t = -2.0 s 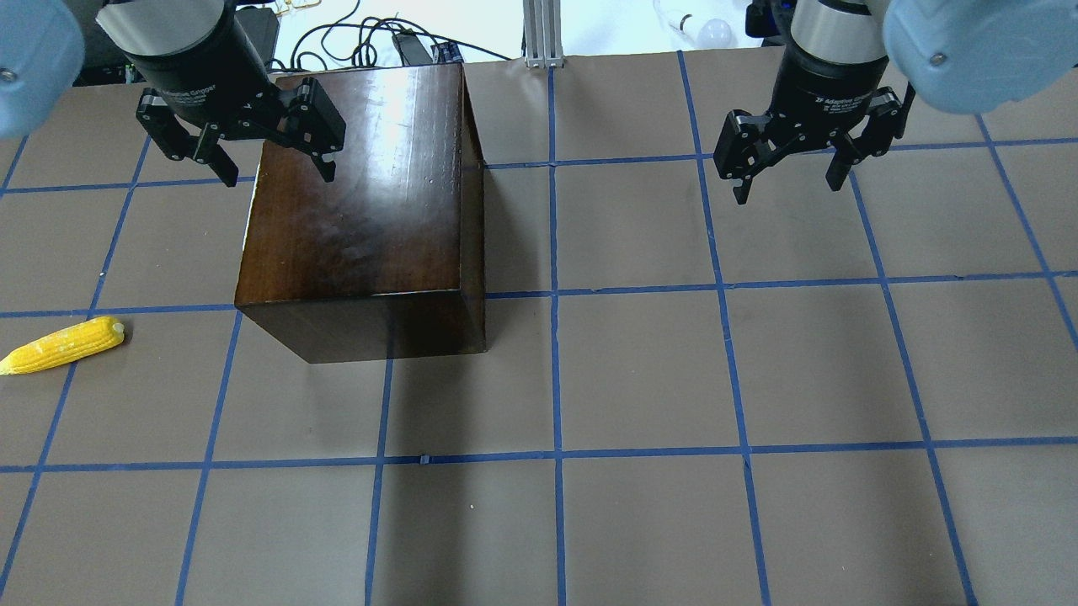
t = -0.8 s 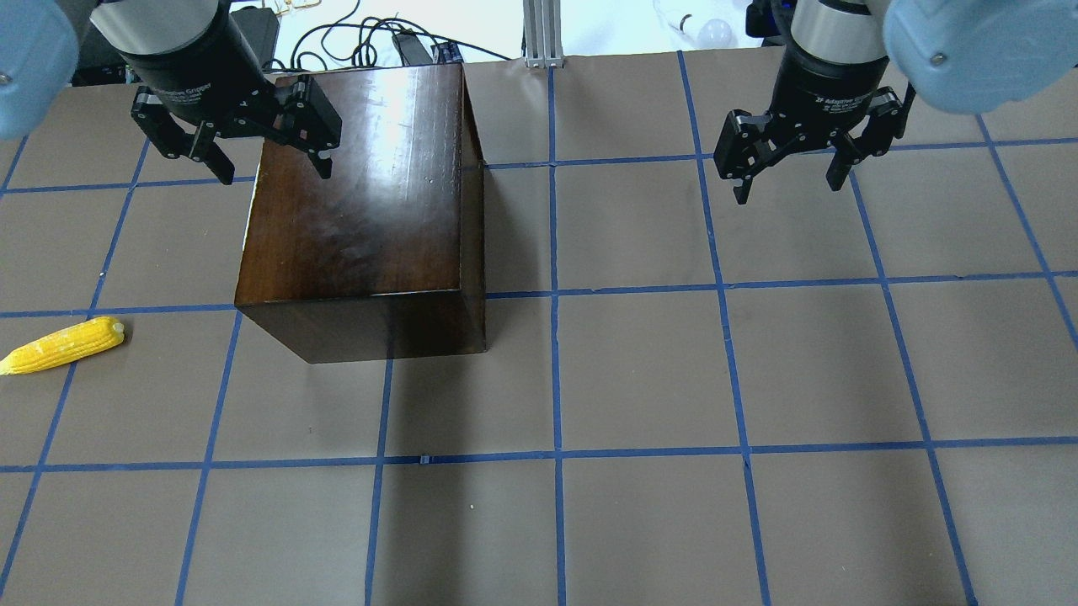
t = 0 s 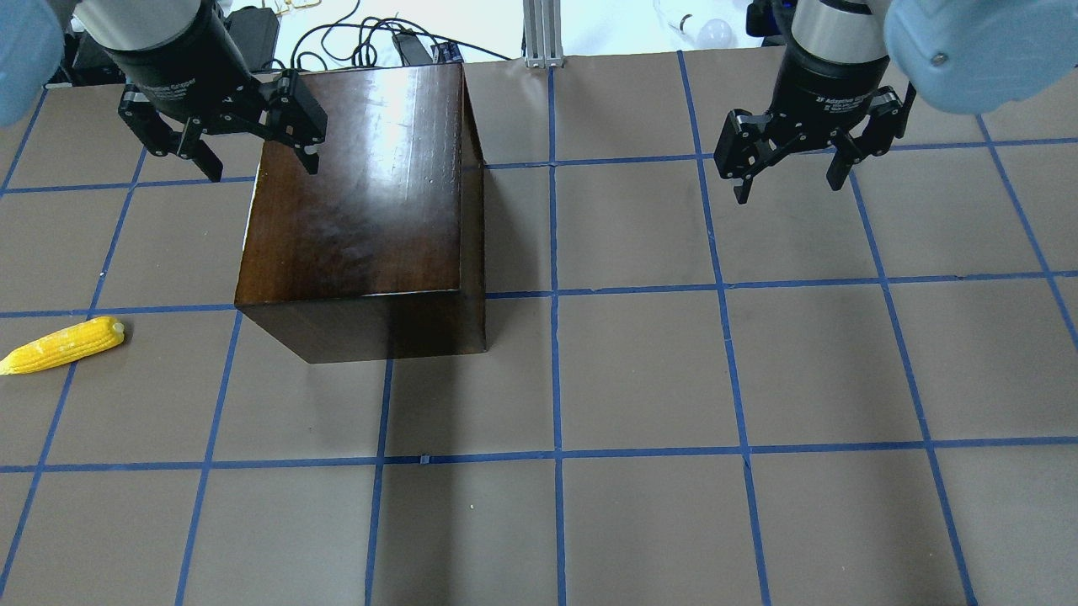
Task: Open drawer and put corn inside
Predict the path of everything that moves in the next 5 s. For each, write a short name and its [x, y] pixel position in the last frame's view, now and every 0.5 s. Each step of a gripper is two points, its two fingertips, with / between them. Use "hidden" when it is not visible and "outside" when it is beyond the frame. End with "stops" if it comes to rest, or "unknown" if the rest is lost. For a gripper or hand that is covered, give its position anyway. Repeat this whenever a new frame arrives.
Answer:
robot's left gripper: [224, 175]/[313, 167] [155, 175]/[233, 164] [131, 205]/[192, 189] [166, 217]/[215, 204] [199, 216]/[242, 204] [204, 218]/[247, 205] [215, 214]/[255, 198] [220, 219]/[260, 202] [226, 226]/[266, 209] stops

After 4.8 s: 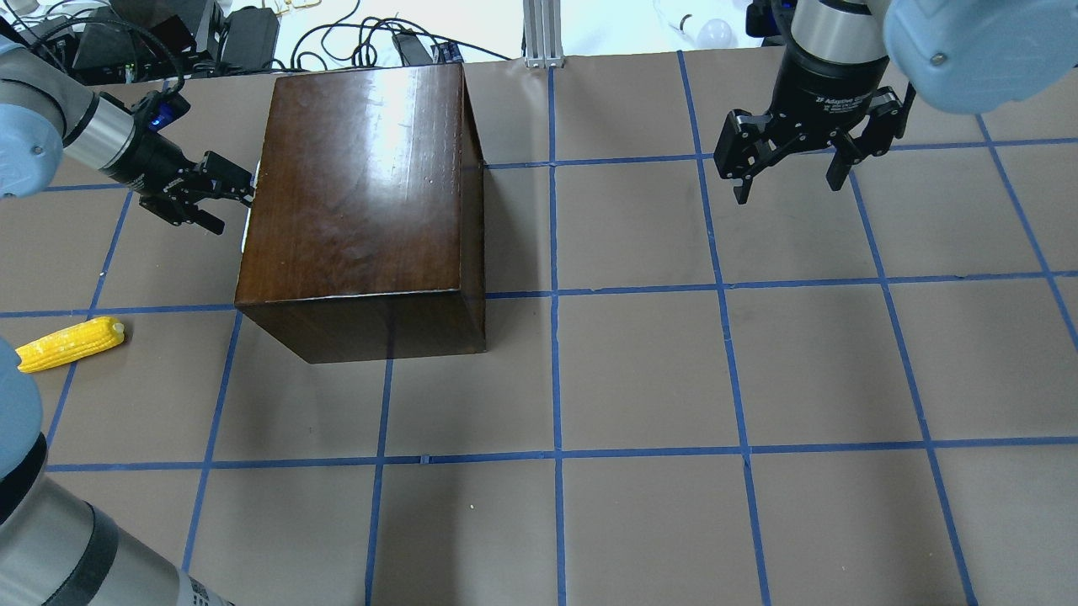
wooden drawer with white handle: hidden [305, 207] [299, 208] [293, 209] [282, 211] [270, 214] [254, 218] [247, 219] [239, 221] [233, 223] [228, 224]
robot's left gripper: [225, 228]/[266, 209] [219, 231]/[261, 212] [207, 233]/[251, 217] [199, 232]/[245, 217] [184, 233]/[232, 220] [168, 234]/[218, 221] [148, 239]/[199, 227] [130, 245]/[180, 231] [127, 246]/[177, 233] [122, 246]/[173, 233] [111, 240]/[163, 228]

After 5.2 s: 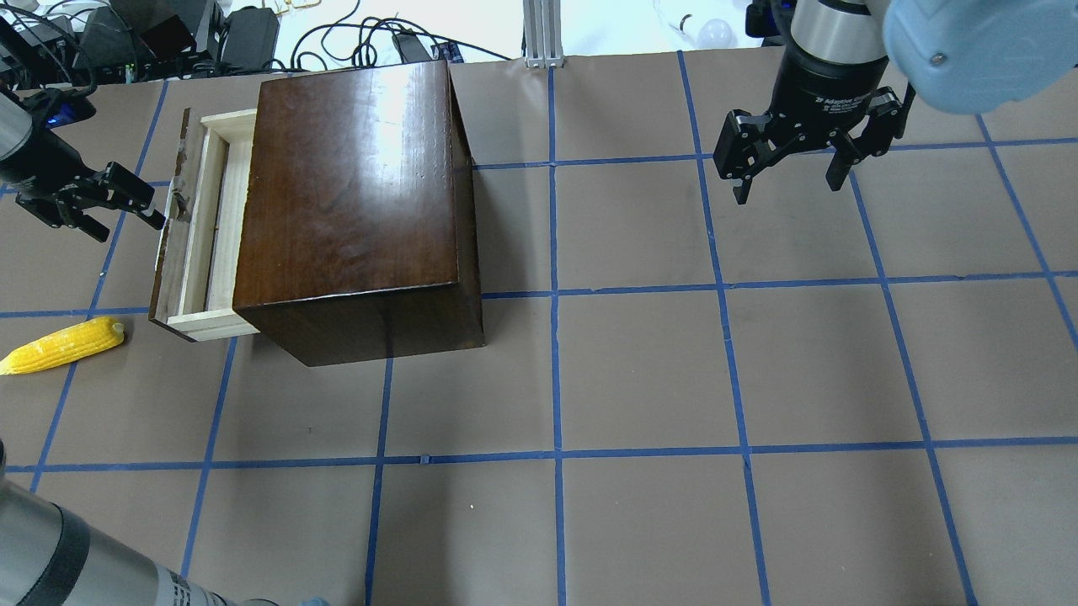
yellow corn cob: [64, 345] [64, 345] [64, 345] [64, 345] [64, 345] [64, 345] [64, 345] [64, 345] [54, 336] [22, 293] [15, 195]
robot's left gripper: [108, 237]/[160, 225] [45, 248]/[95, 255] [10, 296]/[33, 328] [31, 314]/[40, 362] [57, 303]/[57, 356] [61, 309]/[59, 363] [73, 321]/[70, 373] [84, 333]/[82, 371] [77, 334]/[76, 351] [39, 291]/[41, 306] [21, 204]/[28, 217]

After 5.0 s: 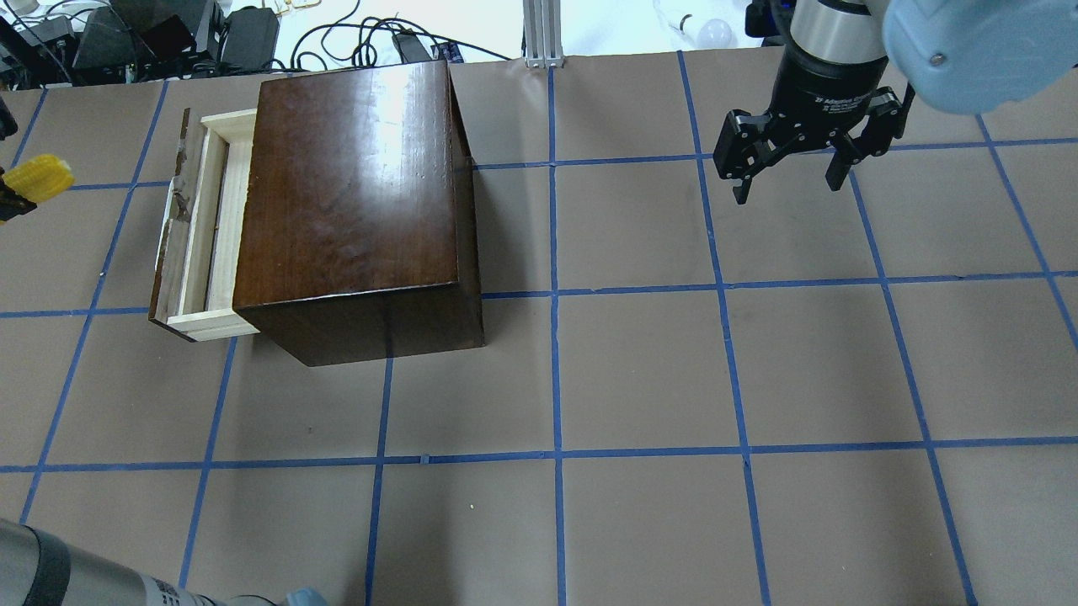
yellow corn cob: [15, 190] [45, 165] [98, 164] [160, 174] [194, 187] [207, 199] [219, 210] [226, 215] stops
robot's left gripper: [22, 201]/[30, 214] [57, 163]/[71, 172] [108, 158]/[126, 161] [170, 159]/[188, 157] [199, 178]/[217, 175] [211, 194]/[228, 191] [200, 197]/[238, 191] [173, 186]/[239, 176] [186, 166]/[258, 158] [257, 163]/[337, 161] [257, 170]/[341, 168]

